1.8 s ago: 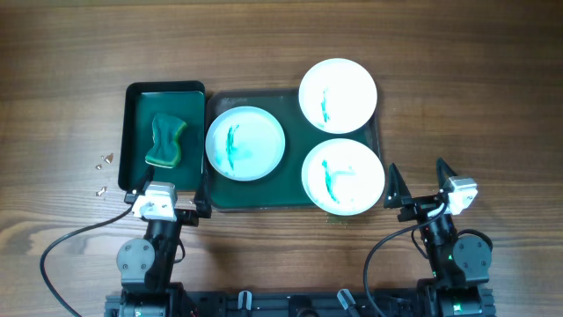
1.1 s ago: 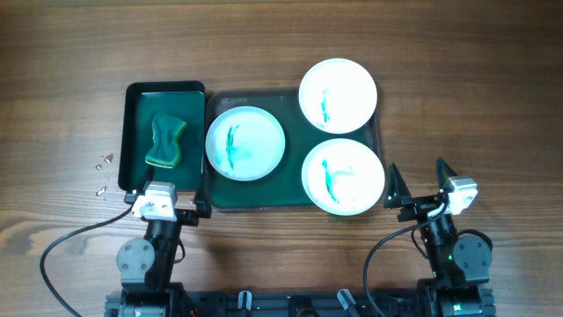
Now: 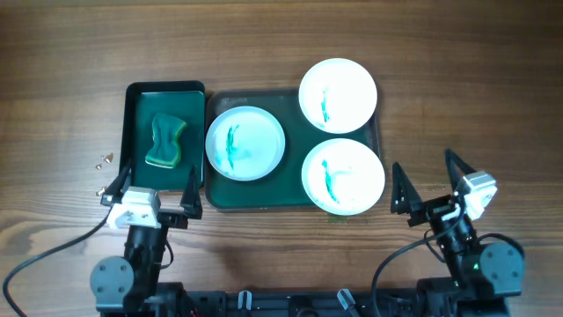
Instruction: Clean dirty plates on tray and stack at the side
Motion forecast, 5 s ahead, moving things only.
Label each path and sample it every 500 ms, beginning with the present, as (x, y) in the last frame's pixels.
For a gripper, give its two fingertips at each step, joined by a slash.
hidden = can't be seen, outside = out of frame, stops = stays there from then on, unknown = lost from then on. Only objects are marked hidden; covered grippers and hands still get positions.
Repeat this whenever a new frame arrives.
robot's left gripper: (136, 158)/(191, 165) (138, 134)/(192, 140) (178, 132)/(221, 134) (176, 137)/(217, 132) (141, 150)/(184, 133) (142, 151)/(186, 134) (140, 149)/(183, 134) (142, 148)/(171, 144) (157, 145)/(176, 143) (168, 146)/(168, 146) (169, 141)/(169, 141)
robot's right gripper: (396, 164)/(444, 150) (383, 128)/(428, 118) (364, 120)/(402, 123) (302, 129)/(328, 130) (280, 124)/(295, 125) (282, 134)/(287, 135) (283, 138)/(283, 138) stops

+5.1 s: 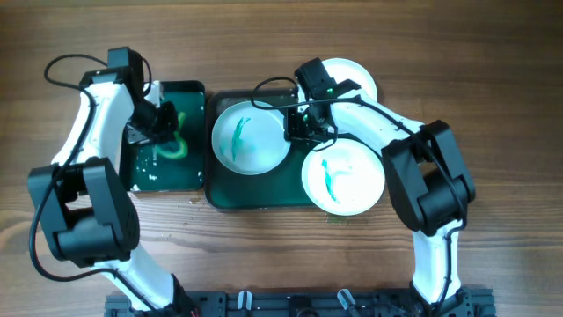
green sponge: (171, 135) (227, 125) (239, 132) (245, 139) (256, 141) (256, 138) (237, 137) (236, 134) (232, 126) (217, 98) (212, 83)
pale blue plate: (251, 138) (251, 138) (252, 142) (253, 141) (255, 138) (258, 136) (258, 137) (257, 138) (257, 138) (259, 138) (267, 135)
robot's left gripper: (172, 139)/(172, 139) (230, 124)/(230, 124) (242, 135)/(243, 135) (258, 148)/(258, 148) (249, 145)/(249, 145) (257, 128)/(257, 128) (253, 146)/(253, 146) (263, 115)/(263, 115) (229, 137)/(229, 137) (211, 89)/(211, 89) (212, 84)/(212, 84)
robot's right gripper: (287, 139)/(288, 139) (288, 139)/(288, 139) (289, 142)/(289, 142) (290, 141)/(290, 141) (291, 140)/(291, 141) (295, 138)/(295, 138) (295, 138)/(295, 138) (295, 137)/(295, 137) (294, 139)/(294, 139) (299, 138)/(299, 138) (303, 131)/(303, 131)

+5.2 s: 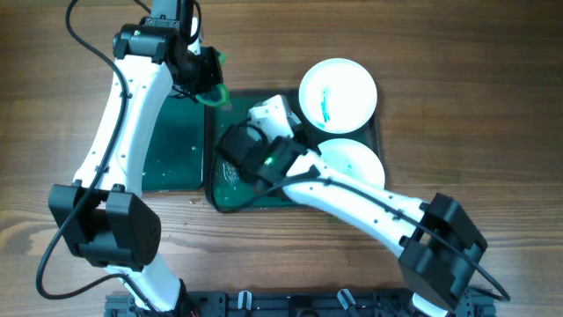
pale blue plate: (272, 132) (277, 122) (310, 102) (350, 85) (433, 103) (431, 131) stops
white plate: (343, 177) (343, 177) (343, 177) (343, 177) (343, 177) (343, 177) (343, 177) (343, 177) (342, 177) (307, 173) (280, 158)
robot's right gripper: (305, 128)/(306, 128) (301, 119)/(302, 119) (306, 125)/(306, 125) (404, 89)/(405, 89) (473, 129)/(473, 129) (467, 147)/(467, 148) (445, 142)/(458, 153) (383, 179)/(395, 183) (379, 190)/(384, 191) (344, 179)/(345, 179) (314, 152)/(315, 152)

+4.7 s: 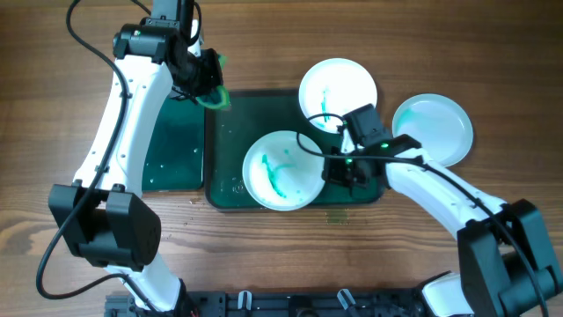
green sponge: (212, 83) (216, 84) (232, 104) (247, 125) (263, 145) (277, 132) (271, 145) (295, 142) (256, 153) (246, 144) (236, 134)
white plate: (284, 171) (277, 150) (277, 147) (277, 144) (277, 142) (276, 141) (274, 149) (274, 146) (272, 152) stops
robot's left gripper: (212, 84)/(213, 84) (217, 85)/(218, 85) (238, 101)/(238, 101) (265, 137)/(265, 137) (270, 147)/(271, 147) (280, 130)/(280, 130) (260, 150)/(260, 150) (289, 141)/(289, 141) (258, 162)/(259, 162) (293, 148)/(294, 148) (238, 140)/(239, 140)
robot's right gripper: (324, 174)/(324, 174) (313, 155)/(316, 156) (313, 149)/(314, 149) (313, 149)/(313, 150) (313, 149)/(313, 149) (312, 148)/(312, 149) (311, 151)/(311, 151) (311, 151)/(311, 151) (308, 152)/(308, 153) stops

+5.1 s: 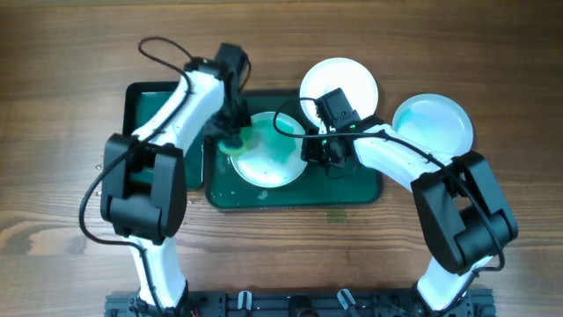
green sponge: (234, 132) (229, 113) (230, 109) stops
white plate: (269, 150) (272, 152) (305, 137) (322, 106) (335, 89) (331, 104) (321, 124) (387, 124) (433, 126) stops
robot's left gripper: (232, 135)/(233, 135) (230, 114)/(230, 114) (231, 109)/(231, 109) stops
robot's right gripper: (307, 155)/(307, 155) (310, 155)/(310, 155) (350, 132)/(350, 132) (361, 110)/(361, 110) (367, 94)/(367, 94) (363, 97)/(364, 96) (341, 133)/(341, 133) (444, 130)/(445, 130) (468, 143)/(469, 143) (444, 100)/(460, 110) (372, 74)/(389, 77)

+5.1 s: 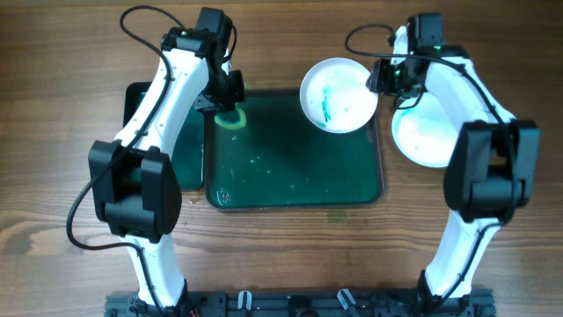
green sponge: (230, 108) (230, 108) (230, 108) (252, 113) (271, 135) (298, 138) (298, 118) (290, 133) (286, 143) (270, 140) (258, 137)
white plate: (339, 95) (337, 87) (330, 105) (289, 131) (288, 130) (287, 130) (288, 125) (285, 136) (282, 143) stops
robot's left gripper: (232, 107)/(232, 107) (232, 107)/(232, 107) (232, 107)/(232, 107) (255, 112)/(255, 112) (273, 137)/(273, 137) (307, 142)/(307, 142) (295, 115)/(295, 115) (265, 131)/(265, 131) (296, 146)/(296, 146) (276, 118)/(276, 118) (266, 152)/(267, 152)
robot's right gripper: (368, 85)/(384, 88) (372, 94)/(372, 94) (363, 109)/(363, 109) (324, 137)/(324, 137) (322, 137)/(323, 137) (322, 137)/(322, 137) (322, 135)/(322, 135) (317, 139)/(317, 139) stops

